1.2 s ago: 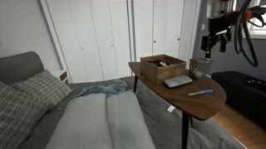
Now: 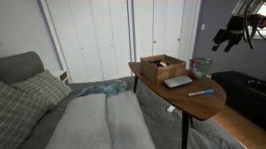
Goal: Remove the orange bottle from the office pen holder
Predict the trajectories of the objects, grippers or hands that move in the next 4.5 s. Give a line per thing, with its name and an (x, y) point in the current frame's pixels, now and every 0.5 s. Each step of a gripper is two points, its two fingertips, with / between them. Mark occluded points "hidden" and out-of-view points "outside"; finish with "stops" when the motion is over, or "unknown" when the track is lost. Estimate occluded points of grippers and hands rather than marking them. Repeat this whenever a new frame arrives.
orange and white glue bottle: (194, 68) (194, 68) (194, 68) (194, 68) (193, 68) (193, 68) (201, 50) (203, 39) (191, 46) (179, 55)
gripper: (225, 52)/(214, 51) (219, 53)/(209, 52) (208, 56)/(201, 55) (203, 59)/(197, 59) (198, 61)/(194, 61) (195, 62)/(192, 62) (202, 46)/(199, 45) (211, 29)/(207, 29) (194, 41)/(191, 41) (181, 50)/(177, 50)

